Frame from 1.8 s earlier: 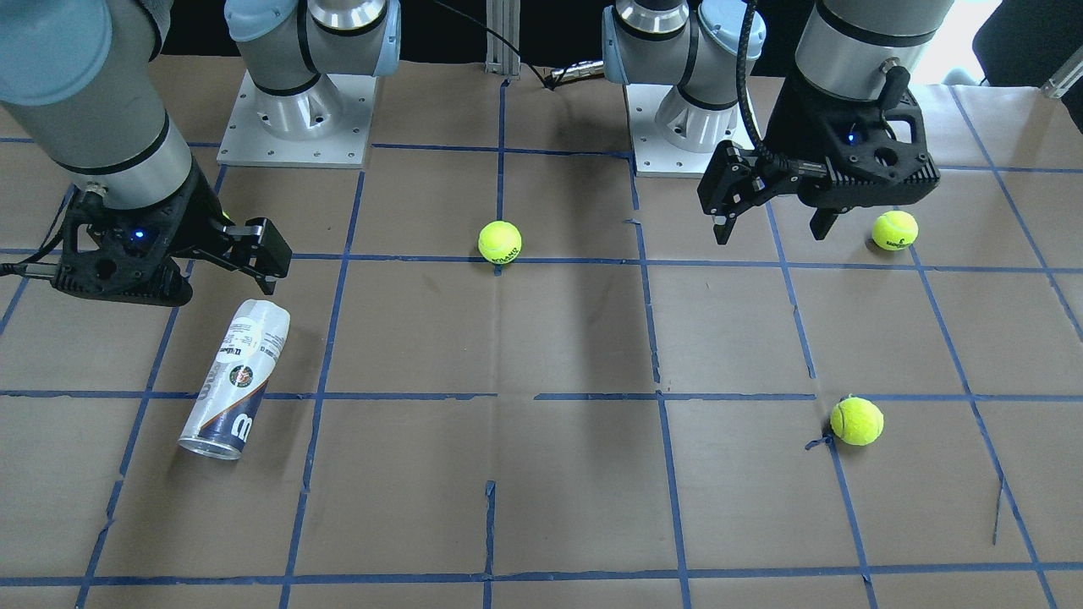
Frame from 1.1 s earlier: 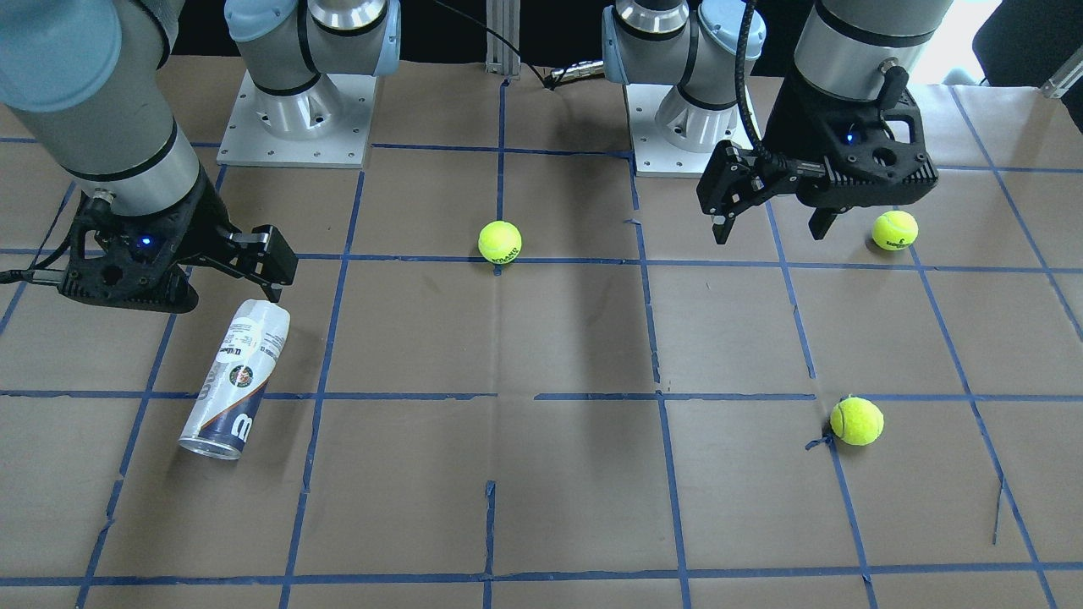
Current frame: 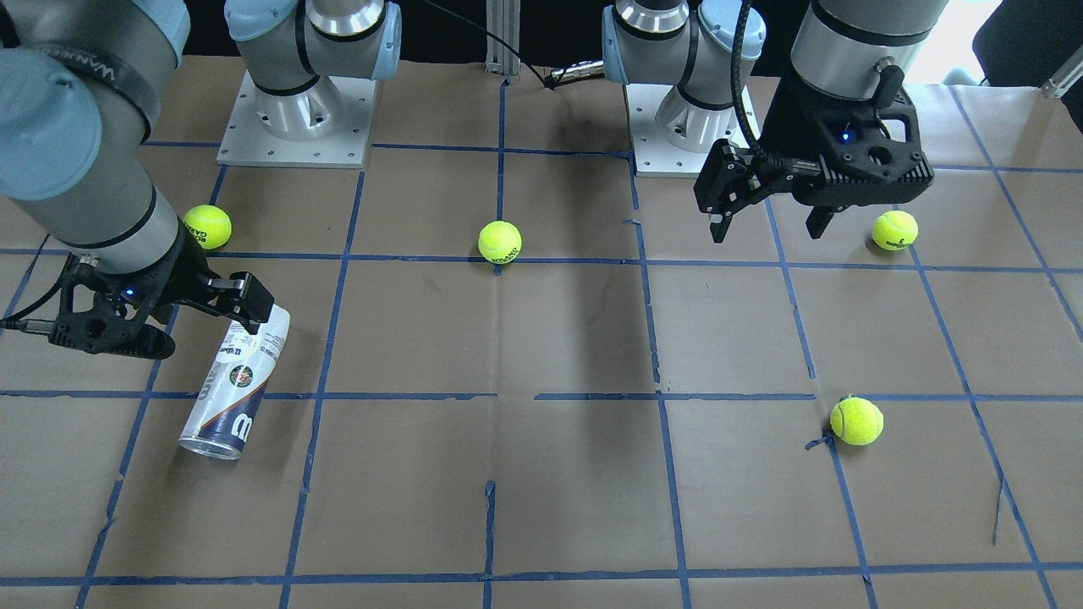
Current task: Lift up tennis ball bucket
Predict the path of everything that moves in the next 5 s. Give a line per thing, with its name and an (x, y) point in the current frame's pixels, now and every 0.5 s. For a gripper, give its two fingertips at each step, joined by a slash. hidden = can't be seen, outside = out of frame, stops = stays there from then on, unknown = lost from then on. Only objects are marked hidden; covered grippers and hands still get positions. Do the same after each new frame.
clear tennis ball can: (235, 379) (235, 379) (235, 381) (235, 385) (241, 391) (303, 414) (366, 439) (426, 468) (468, 492) (474, 493) (479, 494)
robot's right gripper: (240, 333)/(164, 320) (251, 360)/(184, 347) (262, 378)/(201, 367) (260, 382)/(214, 374) (247, 388)/(211, 383) (271, 406)/(226, 407) (382, 410)/(340, 431) (437, 452)/(414, 491) (466, 469)/(458, 511) (471, 467)/(467, 515) (474, 455)/(467, 522)

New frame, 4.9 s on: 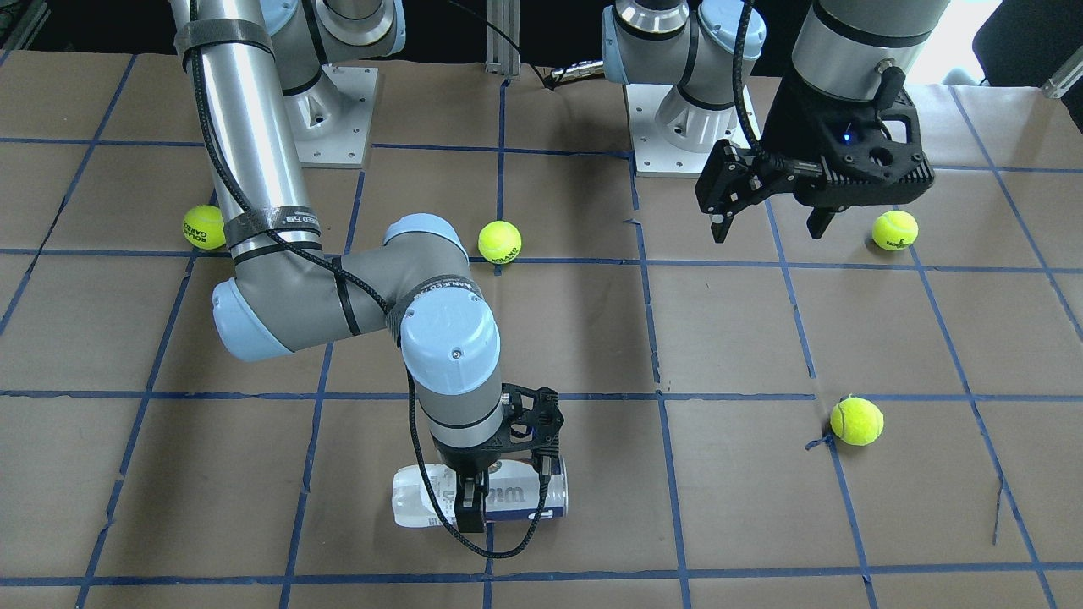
clear tennis ball can: (479, 494) (479, 495) (479, 495) (479, 496) (479, 496) (479, 496) (481, 494) (496, 485) (511, 475) (554, 476) (612, 484)
robot's left gripper: (806, 236)/(720, 238) (808, 235)/(722, 238) (785, 286)/(706, 283) (695, 410)/(632, 404) (632, 472)/(578, 465) (582, 488)/(538, 478) (546, 484)/(515, 482) (500, 466)/(495, 465) (526, 449)/(523, 450) (609, 449)/(604, 449) (594, 448)/(589, 447)
robot's right gripper: (474, 457)/(467, 520) (479, 453)/(461, 520) (460, 451)/(402, 506) (360, 397)/(270, 427) (298, 311)/(205, 322) (288, 289)/(199, 290) (275, 290)/(185, 289) (273, 287)/(182, 288) (277, 260)/(190, 260) (266, 285)/(176, 286) (257, 293)/(163, 294)

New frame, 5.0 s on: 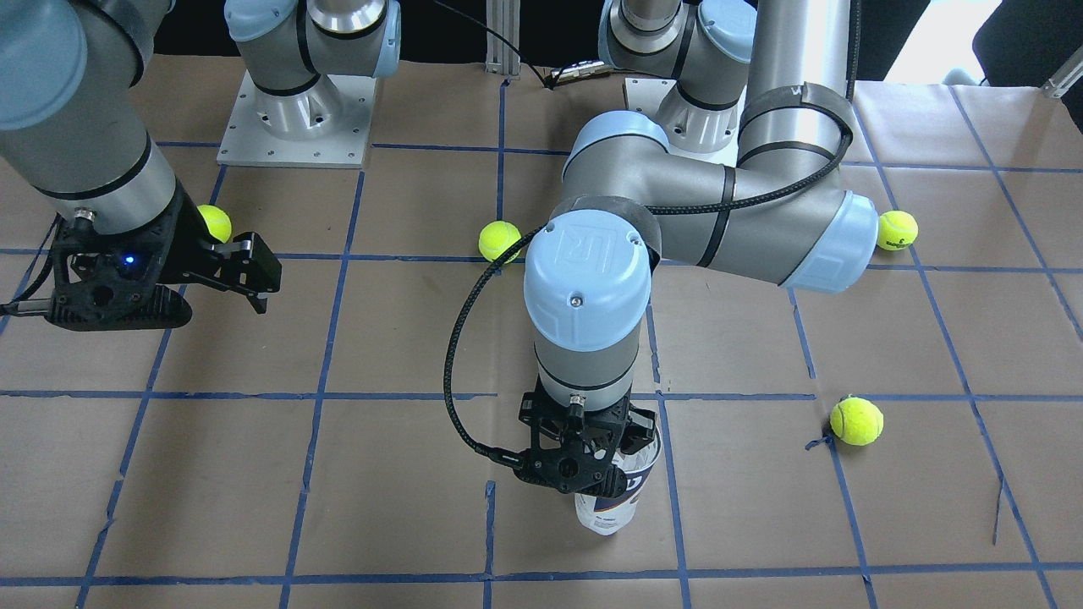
robot's left gripper: (593, 448)/(588, 447) (584, 469)/(553, 462) (626, 452)/(541, 433) (679, 352)/(585, 335) (717, 280)/(630, 269) (755, 243)/(673, 238) (765, 247)/(683, 242) (769, 252)/(687, 247) stops
robot's right gripper: (257, 294)/(163, 294) (245, 307)/(148, 307) (247, 307)/(150, 307) (251, 305)/(155, 305) (266, 304)/(172, 306) (284, 305)/(193, 297) (289, 304)/(199, 292) stops

